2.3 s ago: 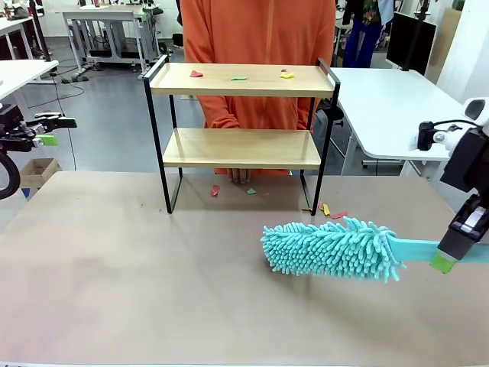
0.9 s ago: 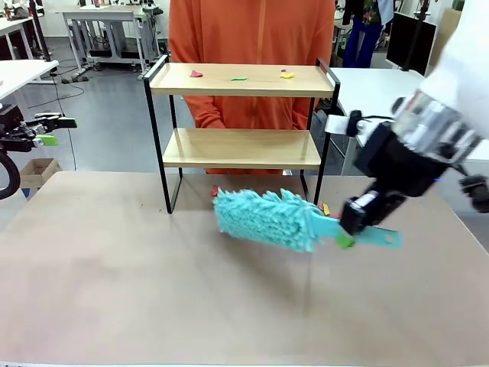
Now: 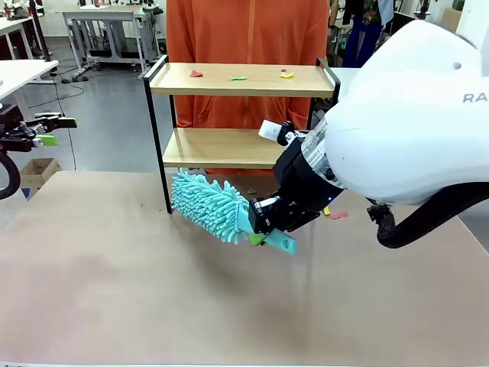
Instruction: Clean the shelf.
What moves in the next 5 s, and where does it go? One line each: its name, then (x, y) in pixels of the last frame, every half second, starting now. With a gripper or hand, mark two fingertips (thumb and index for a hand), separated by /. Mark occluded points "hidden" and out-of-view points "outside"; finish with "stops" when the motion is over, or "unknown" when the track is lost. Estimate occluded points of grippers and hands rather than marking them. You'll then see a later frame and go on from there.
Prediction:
turquoise microfiber duster: (226, 213) (213, 210) (202, 208) (196, 206) (189, 204) (185, 204) (193, 206) (212, 205) (248, 209) (289, 214) (302, 212)
robot's right gripper: (257, 243)/(252, 243) (249, 242)/(243, 242) (214, 236)/(209, 235) (206, 223)/(201, 222) (193, 217)/(188, 217) (183, 227)/(178, 226) (184, 228)/(179, 227) (212, 226)/(207, 225) (252, 233)/(247, 232) (294, 240)/(289, 239) (311, 236)/(306, 235)

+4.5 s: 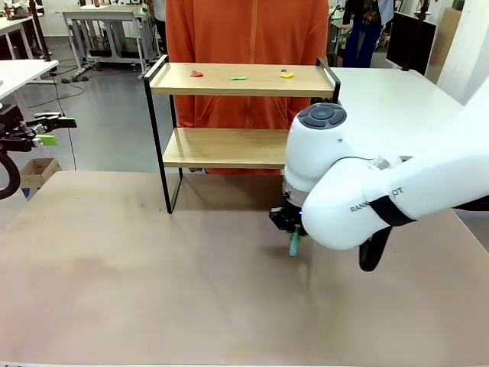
turquoise microfiber duster: (289, 214) (302, 212) (304, 210) (299, 206) (287, 209) (288, 220) (309, 236) (344, 236) (357, 238) stops
robot's right gripper: (294, 240)/(289, 239) (311, 236)/(306, 235) (308, 238)/(302, 236) (309, 231)/(304, 230) (305, 232)/(300, 232) (319, 248)/(314, 249) (363, 261)/(359, 263) (419, 258)/(416, 261) stops

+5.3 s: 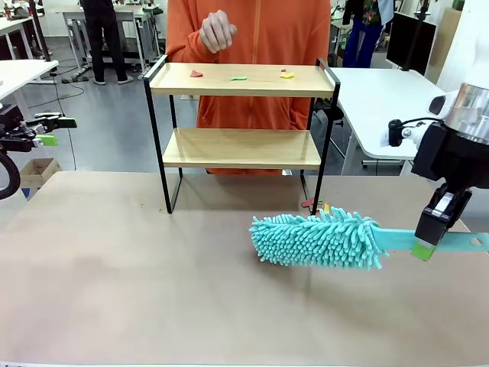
turquoise microfiber duster: (356, 240) (356, 240) (356, 240) (358, 202) (340, 146) (293, 99) (270, 87) (231, 57) (186, 28) (175, 39) (171, 53)
human hand: (234, 34)/(230, 44) (234, 55)/(228, 66) (235, 55)/(228, 66) (233, 55)/(228, 65) (231, 54)/(227, 65) outside outside outside outside outside outside
robot's right gripper: (421, 257)/(418, 259) (421, 257)/(418, 259) (421, 257)/(418, 259) (420, 252)/(417, 255) (407, 170)/(402, 170) (315, 117)/(307, 115) (313, 121)/(305, 118) (254, 78)/(245, 75) (196, 50)/(187, 47) (178, 58)/(170, 56) (163, 74)/(156, 72)

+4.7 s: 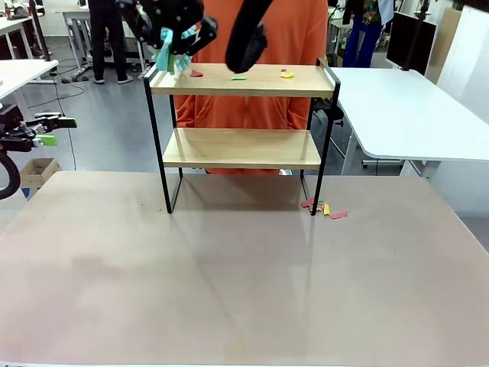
turquoise microfiber duster: (173, 46) (170, 58) (168, 66) (177, 67) (223, 67) (286, 66) (320, 62) (327, 61) (338, 41) (351, 15) (312, 79)
folded red paper scrap: (196, 74) (196, 74) hidden hidden (228, 75) hidden hidden hidden hidden (316, 159) hidden
green paper strip: (239, 78) (239, 78) (239, 78) (239, 78) (239, 78) hidden hidden hidden hidden (299, 148) (299, 148)
yellow paper scrap: (287, 76) (287, 76) (287, 76) (287, 76) (287, 76) hidden (287, 152) (285, 152) (285, 152) (285, 152) hidden
tiny red paper scrap: (283, 70) (283, 70) (283, 70) (283, 70) (283, 70) hidden hidden hidden hidden (329, 180) hidden
robot's right gripper: (169, 68)/(161, 66) (164, 80)/(157, 78) (161, 92)/(154, 90) (166, 94)/(159, 92) (217, 90)/(211, 88) (288, 97)/(282, 96) (333, 96)/(327, 94) (342, 85)/(336, 83) (346, 76)/(339, 74) (367, 36)/(359, 34) (321, 48)/(315, 45)

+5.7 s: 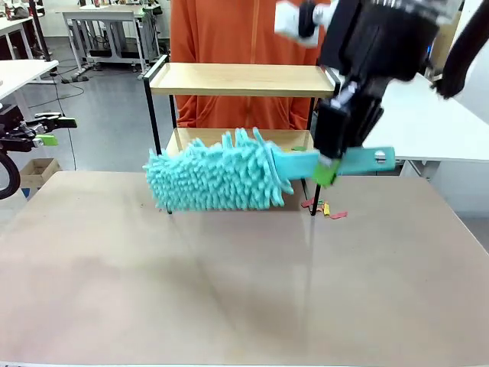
turquoise microfiber duster: (256, 169) (300, 229) (336, 233) (333, 236) (333, 234) (330, 226) (320, 198) (304, 183) (297, 179) stops
robot's left gripper: (59, 141)/(77, 124) (59, 141)/(77, 124) (59, 141)/(77, 124) (59, 141)/(77, 124) (59, 141)/(77, 124) (66, 144)/(85, 125) (100, 181)/(116, 157) (121, 204)/(131, 179) (127, 201)/(136, 179) (145, 201)/(153, 179) (171, 201)/(176, 178)
robot's right gripper: (321, 178)/(316, 179) (374, 239)/(371, 242) (414, 241)/(413, 243) (410, 244)/(409, 247) (410, 244)/(409, 246) (407, 233)/(407, 235) (398, 205)/(399, 207) (374, 183)/(376, 186) stops

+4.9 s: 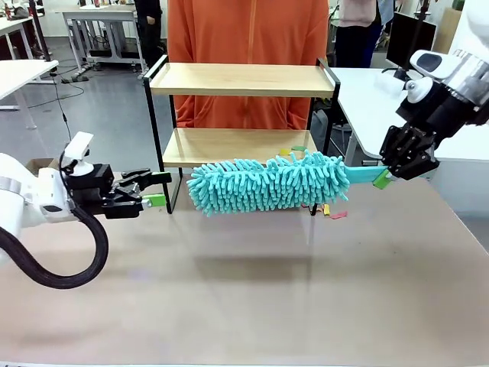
robot's left gripper: (166, 200)/(172, 177) (187, 205)/(193, 183) (212, 205)/(218, 182) (232, 213)/(239, 188) (234, 208)/(240, 183) (232, 204)/(238, 179) (232, 197)/(236, 178) (238, 195)/(240, 184) (239, 192)/(241, 188) stops
robot's right gripper: (373, 185)/(375, 188) (373, 185)/(375, 188) (373, 185)/(375, 188) (373, 185)/(375, 188) (373, 185)/(375, 188) (373, 185)/(375, 188) (373, 185)/(375, 188) (373, 185)/(375, 188) (373, 185)/(375, 188) (371, 170)/(387, 193) (403, 139)/(417, 158)

